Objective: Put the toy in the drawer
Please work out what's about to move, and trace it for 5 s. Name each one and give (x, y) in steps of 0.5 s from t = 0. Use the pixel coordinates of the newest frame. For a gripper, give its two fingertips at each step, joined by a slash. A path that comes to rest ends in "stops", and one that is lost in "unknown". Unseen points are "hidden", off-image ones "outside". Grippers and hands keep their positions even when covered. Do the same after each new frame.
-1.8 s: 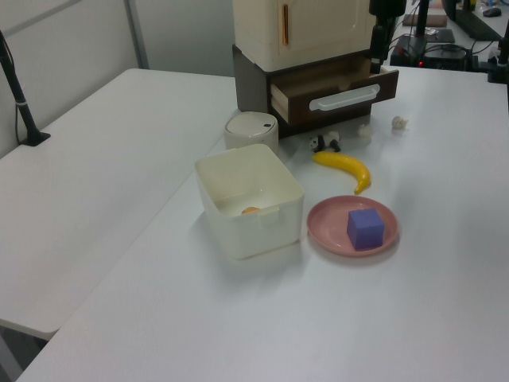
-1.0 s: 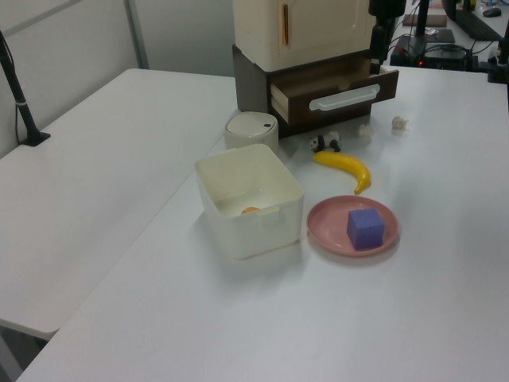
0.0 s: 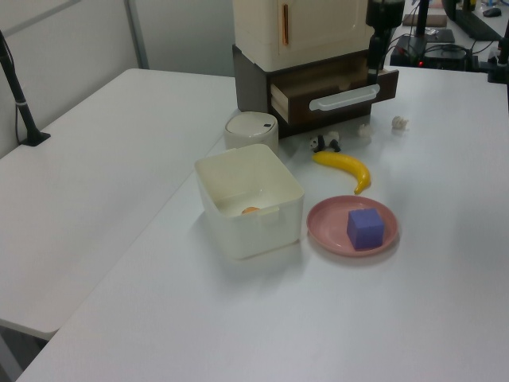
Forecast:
yellow banana: (348, 166) (348, 166) (348, 166) (348, 166) (348, 166) (348, 166) (348, 166) (348, 166) (346, 166) (343, 162) (351, 154)
gripper: (378, 69)/(371, 83) (383, 81)/(376, 96) (371, 99)/(363, 115) (369, 103)/(357, 117) (365, 114)/(354, 131) (362, 119)/(351, 136) (356, 131)/(343, 145) (346, 135)/(332, 148) (341, 140)/(328, 153) (338, 140)/(325, 152) (332, 143)/(327, 147)

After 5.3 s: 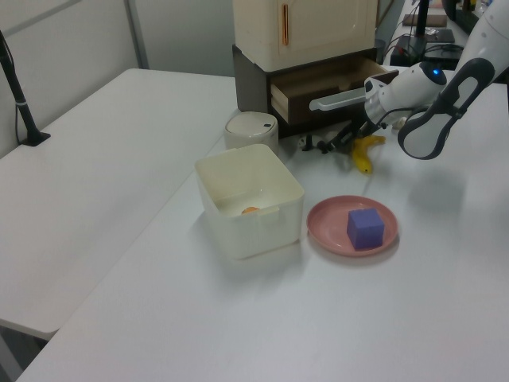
panda toy: (313, 144) (313, 144) (313, 144) (313, 144) (312, 143) (315, 141) (325, 139) (338, 138) (348, 132) (340, 105) (330, 74)
gripper: (331, 145)/(328, 148) (335, 139)/(326, 150) (334, 135)/(325, 146) (325, 133)/(316, 143) (318, 133)/(309, 142) (314, 136)/(309, 141) (328, 130)/(323, 135) (338, 132)/(334, 137) (349, 124)/(345, 130) (342, 101)/(337, 105) (335, 60)/(329, 62)

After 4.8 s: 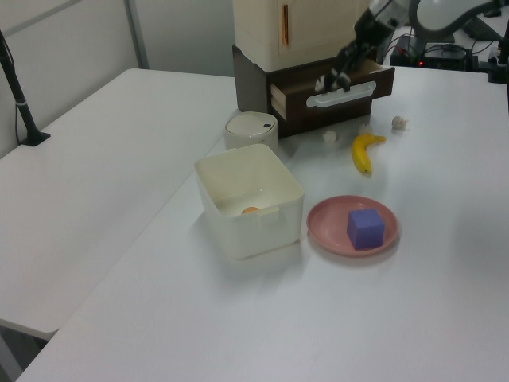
panda toy: (332, 83) (328, 63) (314, 60) (309, 69) (322, 77) (331, 83) stops
gripper: (335, 79)/(329, 81) (331, 60)/(325, 61) (315, 58)/(308, 58) (312, 65)/(305, 66) (317, 70)/(301, 73) (331, 66)/(315, 71) (353, 64)/(336, 72) (381, 63)/(369, 75) (383, 63)/(371, 77) stops

